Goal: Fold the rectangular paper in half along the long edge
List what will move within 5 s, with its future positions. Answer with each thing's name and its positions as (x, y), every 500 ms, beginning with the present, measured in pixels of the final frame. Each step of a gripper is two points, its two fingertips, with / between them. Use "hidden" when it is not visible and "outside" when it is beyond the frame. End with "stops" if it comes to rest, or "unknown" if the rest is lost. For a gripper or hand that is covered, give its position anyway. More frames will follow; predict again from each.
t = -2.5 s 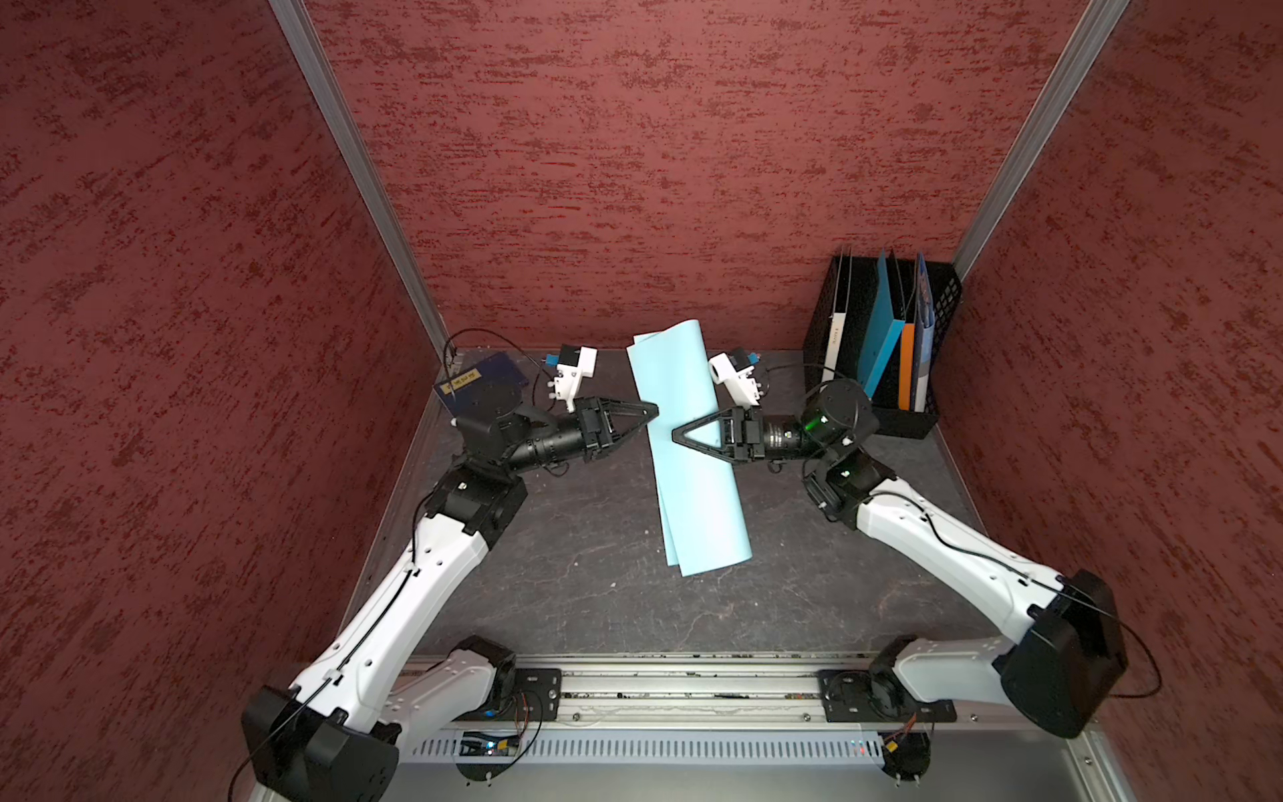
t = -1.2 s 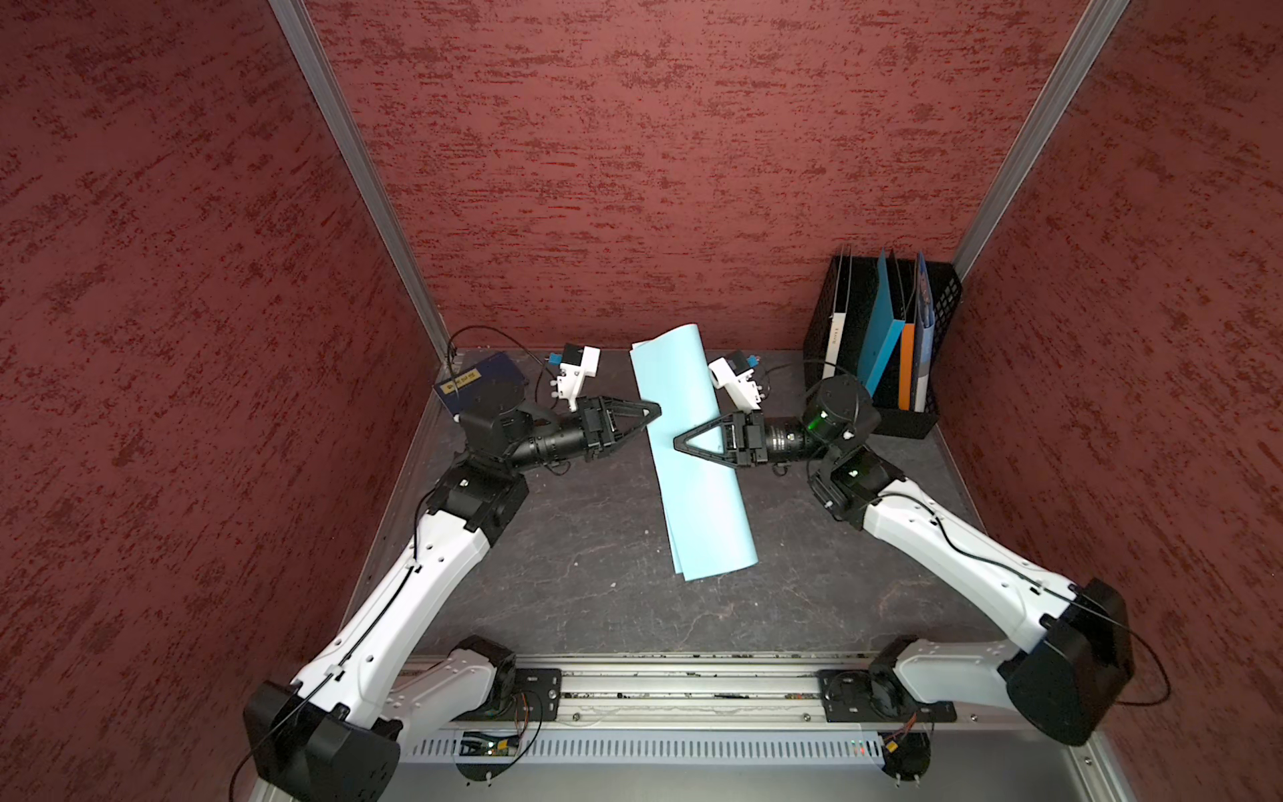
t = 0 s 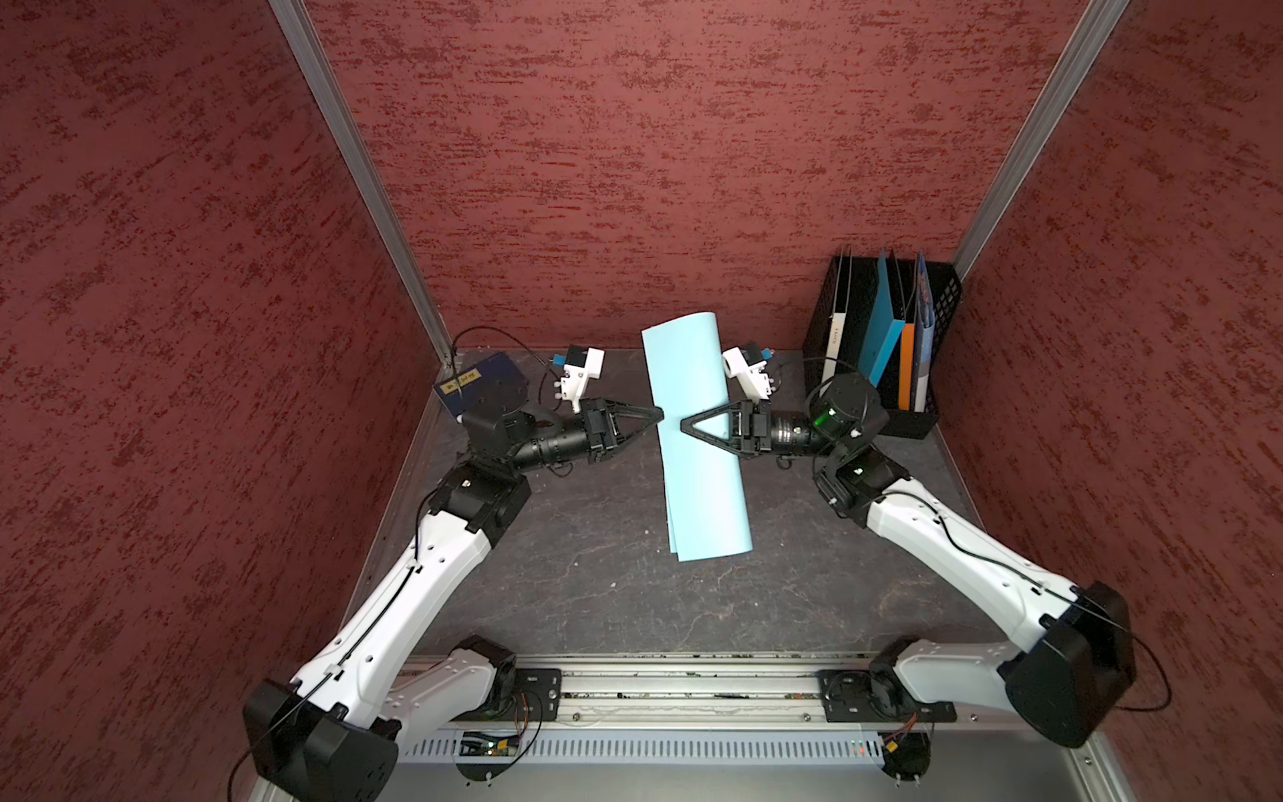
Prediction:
light blue paper sheet: (696, 435) (703, 429) (704, 393) (706, 381) (706, 381) (707, 385) stops
robot's left gripper: (660, 418)/(662, 415) (652, 427)/(658, 418) (660, 433)/(664, 428) (671, 443)/(675, 438) stops
robot's right gripper: (683, 423)/(679, 427) (693, 417)/(689, 420) (694, 382)/(689, 385) (695, 372)/(690, 374) (699, 368)/(693, 370) (698, 377)/(692, 380) (702, 379)/(696, 381) stops

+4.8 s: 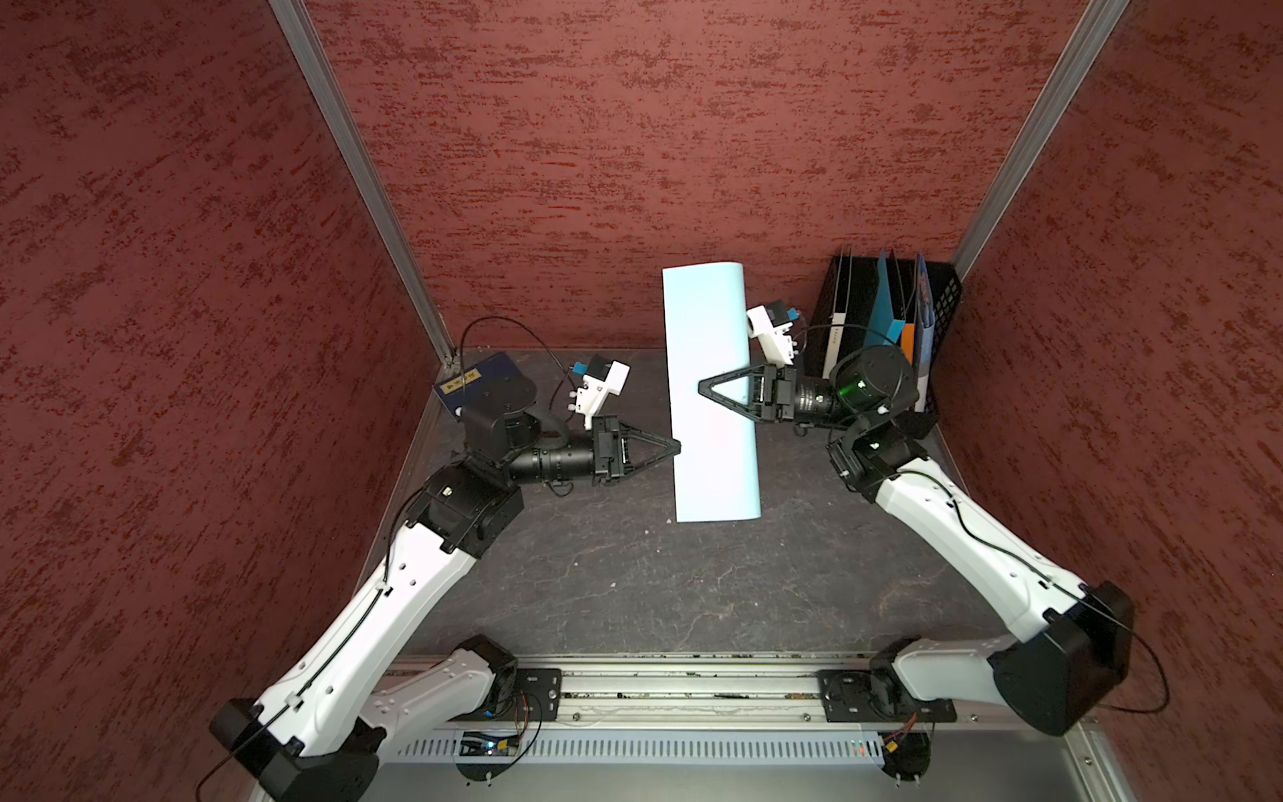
light blue paper sheet: (712, 391) (714, 391) (712, 395) (708, 395) (701, 401) (698, 406) (696, 409) (697, 411) (695, 418) (690, 425) (690, 426)
robot's left gripper: (678, 448)/(678, 448) (676, 448)/(676, 448) (676, 447)/(678, 445) (676, 446)/(678, 444) (676, 446)/(678, 444) (676, 446)/(678, 444) (672, 444)/(676, 440) (660, 423)/(663, 420) stops
robot's right gripper: (701, 385)/(696, 388) (707, 389)/(701, 391) (705, 391)/(700, 392) (704, 389)/(696, 392) (695, 394)/(687, 398) (686, 399)/(680, 402) (684, 401)/(678, 404) (687, 403)/(680, 405) (684, 409)/(677, 411) (679, 417)/(672, 420) (675, 421)/(668, 424)

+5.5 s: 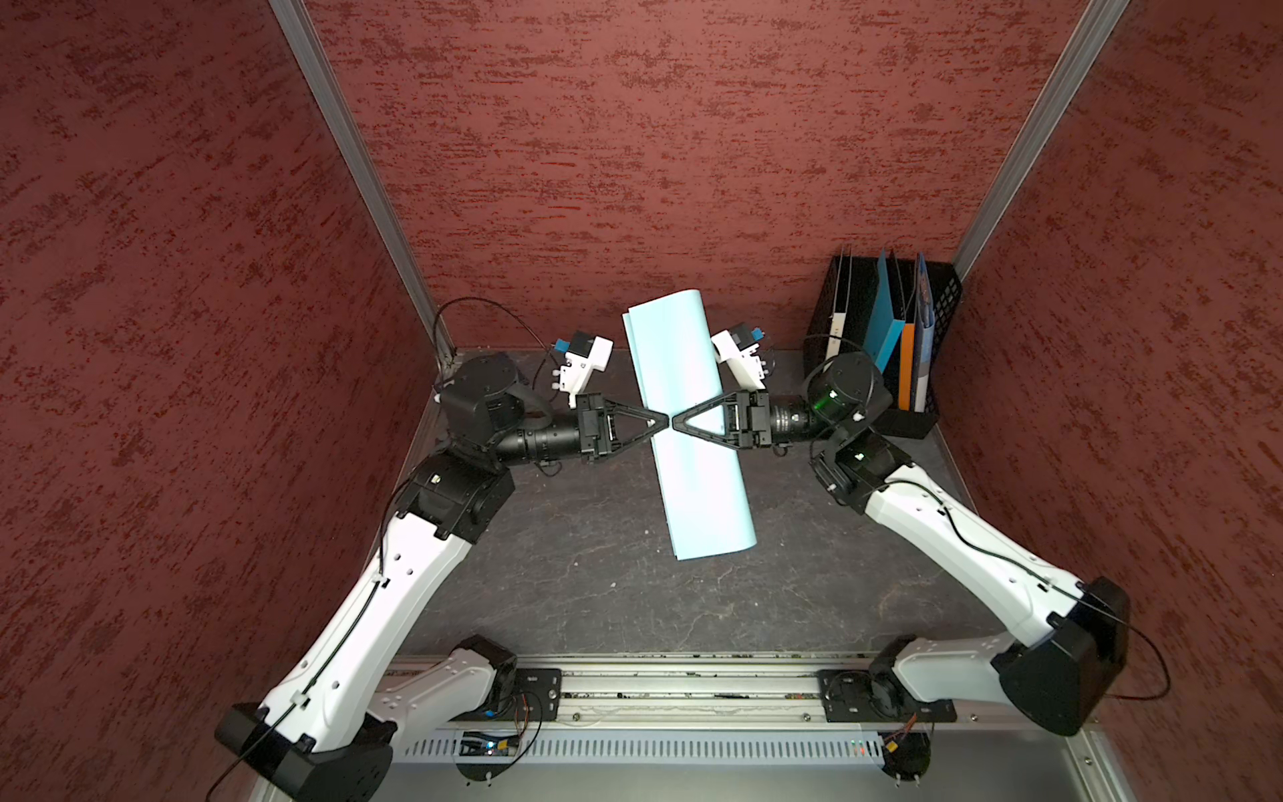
robot's left gripper: (666, 422)/(666, 422) (663, 425)/(665, 422) (659, 424)/(663, 420) (645, 413)/(650, 409) stops

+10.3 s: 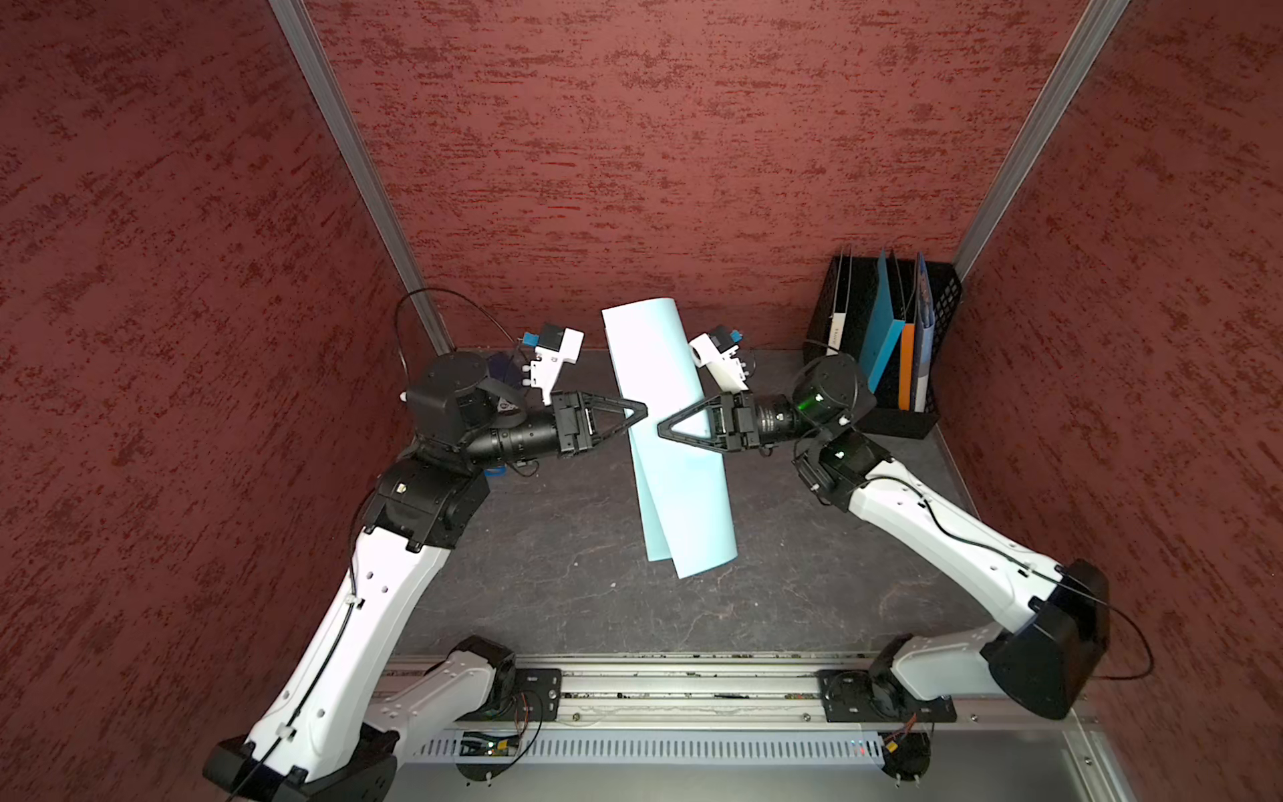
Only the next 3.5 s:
light blue paper sheet: (672, 435) (670, 439) (667, 438) (676, 445) (687, 456) (692, 453) stops
robot's left gripper: (640, 414)/(644, 410) (642, 412)/(643, 411) (643, 412)/(643, 412) (648, 415)/(648, 415) (665, 427)/(665, 427) (669, 423)/(669, 423) (667, 413)/(667, 413) (669, 412)/(669, 412)
robot's right gripper: (658, 430)/(652, 432) (662, 432)/(653, 434) (658, 433)/(649, 434) (664, 425)/(660, 423) (681, 405)/(680, 403) (692, 408)/(686, 406) (700, 417)/(693, 415) (696, 422)/(695, 421)

